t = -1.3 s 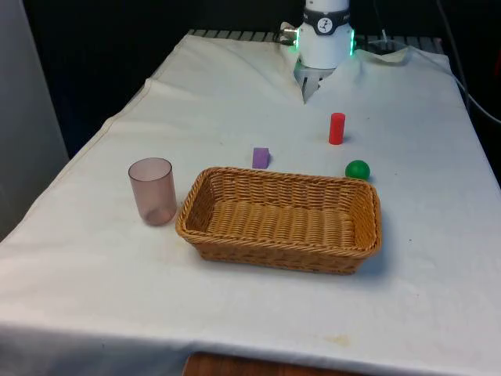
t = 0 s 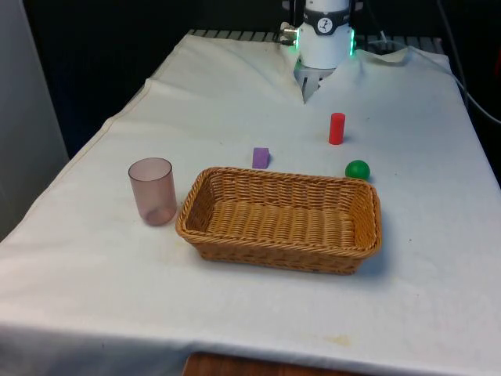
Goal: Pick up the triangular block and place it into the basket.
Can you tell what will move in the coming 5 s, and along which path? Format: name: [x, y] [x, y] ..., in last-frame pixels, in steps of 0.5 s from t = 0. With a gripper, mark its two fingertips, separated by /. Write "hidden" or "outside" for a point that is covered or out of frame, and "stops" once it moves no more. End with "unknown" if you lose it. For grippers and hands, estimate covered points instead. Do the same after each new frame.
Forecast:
purple triangular block: [261, 158] [261, 158] [261, 158] [261, 158] [261, 158] [261, 158] [261, 158] [260, 158] [259, 158] [258, 153] [259, 132]
gripper: [291, 23]/[349, 23] [283, 41]/[341, 43] [272, 67]/[326, 71] [258, 87]/[310, 93] [245, 108]/[294, 115] [238, 126]/[285, 136] [238, 134]/[284, 144] [241, 140]/[279, 149] [246, 146]/[272, 152] [249, 146]/[267, 151] [250, 126]/[269, 131]

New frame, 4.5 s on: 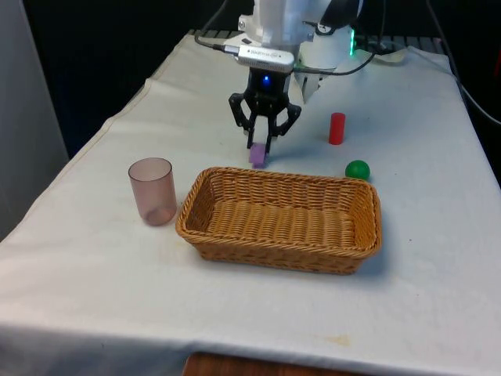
purple triangular block: [258, 153] [259, 132] [261, 112] [262, 97] [262, 105] [264, 128] [276, 161] [283, 193] [282, 204] [281, 214] [279, 225]
gripper: [249, 146]/[267, 151] [250, 126]/[269, 131] [250, 106]/[271, 110] [251, 91]/[273, 95] [251, 99]/[274, 103] [252, 121]/[276, 126] [265, 154]/[290, 160] [272, 186]/[295, 192] [266, 184]/[302, 192] [260, 183]/[309, 192] [254, 181]/[315, 192]

